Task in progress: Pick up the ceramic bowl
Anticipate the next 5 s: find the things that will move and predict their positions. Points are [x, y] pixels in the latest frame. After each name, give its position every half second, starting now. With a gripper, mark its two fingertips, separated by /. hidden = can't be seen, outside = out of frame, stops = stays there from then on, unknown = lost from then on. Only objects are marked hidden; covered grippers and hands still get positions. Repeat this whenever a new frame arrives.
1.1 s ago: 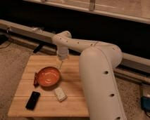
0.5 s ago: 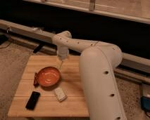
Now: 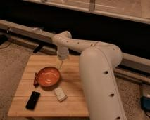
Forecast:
orange ceramic bowl: [49, 77] [49, 77] [49, 77] [49, 77] [49, 77] [49, 77] [49, 77] [48, 78] [48, 79] [49, 77] [50, 73]
robot's right gripper: [59, 71]/[67, 61] [59, 71]/[67, 61] [59, 71]/[67, 61] [55, 72]/[63, 63] [52, 75]/[59, 66] [52, 76]/[59, 67] [51, 77]/[58, 68] [52, 77]/[56, 71] [54, 74]/[55, 73] [55, 71]/[55, 71] [56, 67]/[57, 66]

